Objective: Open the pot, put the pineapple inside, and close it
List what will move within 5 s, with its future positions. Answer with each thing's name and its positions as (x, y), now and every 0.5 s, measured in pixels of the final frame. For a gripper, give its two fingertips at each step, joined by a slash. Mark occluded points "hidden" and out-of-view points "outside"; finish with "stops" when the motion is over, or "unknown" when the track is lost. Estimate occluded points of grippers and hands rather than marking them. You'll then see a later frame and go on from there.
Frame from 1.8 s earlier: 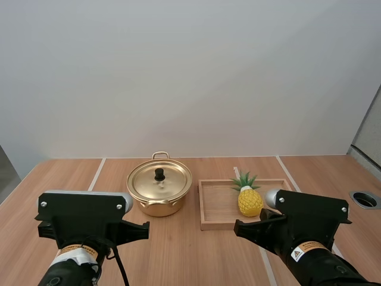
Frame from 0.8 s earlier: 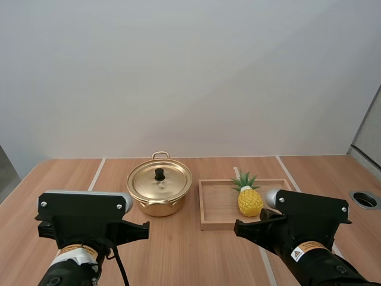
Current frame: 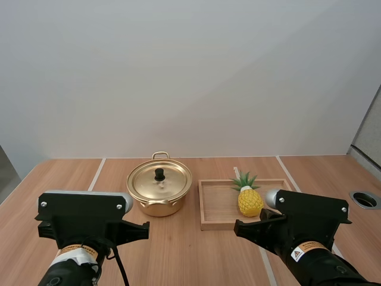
robot's left gripper: (111, 201)/(111, 201) (111, 201)/(111, 201) (111, 200)/(111, 200) (95, 134)/(95, 134) (61, 64)/(61, 64) outside outside outside (128, 1)/(128, 1) (110, 10)/(152, 17) (110, 43)/(146, 51)
robot's right gripper: (265, 212)/(265, 212) (265, 212)/(265, 212) (265, 212)/(265, 212) (303, 125)/(303, 125) (331, 66)/(331, 66) outside outside outside outside outside (297, 14)/(297, 14)

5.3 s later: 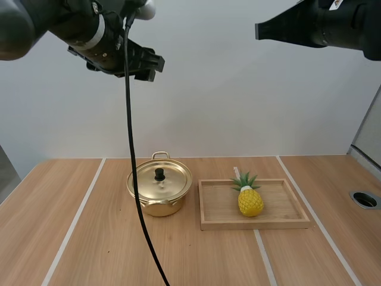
gold pot lid with black knob: (160, 179) (160, 179) (160, 179) (160, 179) (160, 179) (160, 179) (160, 175) (154, 133) (139, 43) (129, 17) (120, 8)
robot's left gripper: (118, 67)/(151, 73) (129, 111)/(158, 116) (139, 149)/(165, 152) (144, 161)/(168, 165) (148, 165)/(171, 169) (148, 170)/(171, 174) (157, 173)/(165, 174) (152, 123)/(162, 125) (131, 29)/(145, 32) outside outside
robot's right gripper: (296, 18)/(296, 18) (295, 22)/(295, 22) (293, 28)/(293, 28) (291, 30)/(291, 30) (291, 31)/(291, 31) (291, 31)/(291, 31) (291, 32)/(291, 32) (290, 39)/(290, 39) (287, 39)/(287, 39) (285, 42)/(285, 42) (285, 43)/(285, 43)

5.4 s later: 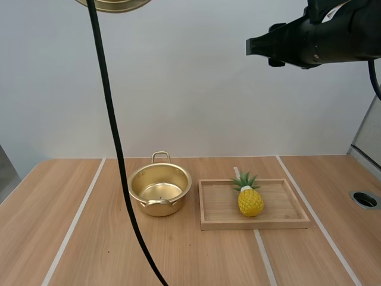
robot's right gripper: (266, 48)/(296, 46) (251, 83)/(286, 81) (248, 96)/(282, 93) (243, 150)/(274, 146) (240, 176)/(269, 172) (236, 193)/(263, 189) (235, 196)/(261, 192) (235, 199)/(260, 194) (235, 203)/(260, 198) stops

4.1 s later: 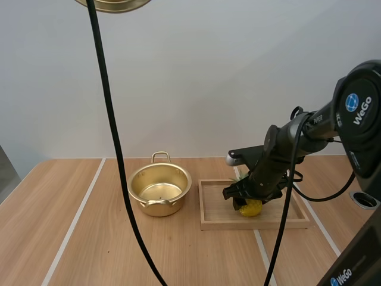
toy pineapple: (249, 197) (249, 196) (250, 183) (254, 124) (260, 85) (246, 78) (218, 94) (184, 115) (161, 143) (159, 163) (161, 174)
robot's right gripper: (235, 204)/(260, 199) (236, 203)/(258, 198) (234, 193)/(256, 189) (239, 129)/(265, 126) (244, 87)/(274, 86) (228, 84)/(257, 84) (202, 100)/(227, 99) (173, 125)/(195, 118) (147, 161)/(167, 150) (150, 175)/(168, 165) (151, 190)/(169, 180)

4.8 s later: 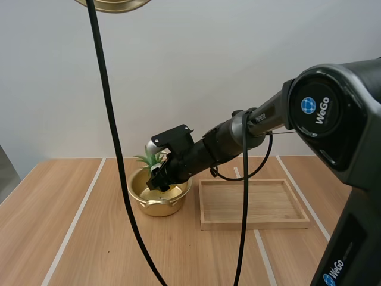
gold pot lid with black knob: (113, 0) (113, 0) (113, 0) (113, 0) (113, 0) (113, 0) (113, 0) (113, 0) (118, 7) (132, 24) (145, 42)
toy pineapple: (161, 172) (161, 177) (162, 182) (162, 187) stops
robot's left gripper: outside outside outside outside outside outside outside outside outside outside (136, 28)/(150, 31)
robot's right gripper: (150, 182)/(168, 172) (153, 195)/(170, 184) (152, 194)/(170, 184) (150, 193)/(170, 182) (144, 155)/(166, 144) (167, 107)/(193, 97) (210, 63)/(241, 55) (303, 21)/(304, 21) (306, 36)/(306, 36) stops

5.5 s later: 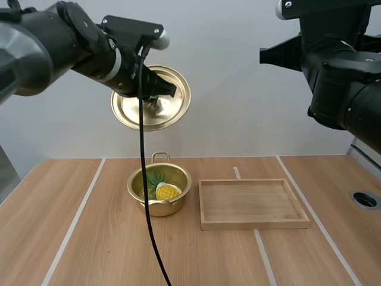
gold pot lid with black knob: (151, 98) (150, 138) (154, 161) (155, 169) (156, 175) (157, 178) stops
robot's left gripper: (145, 90)/(156, 93) (146, 123)/(156, 126) (150, 152)/(159, 155) (152, 159)/(160, 162) (154, 168)/(162, 171) (156, 172)/(164, 175) (156, 172)/(164, 175) (152, 172)/(170, 178) (150, 164)/(172, 170) (131, 79)/(162, 88) (113, 34)/(151, 44)

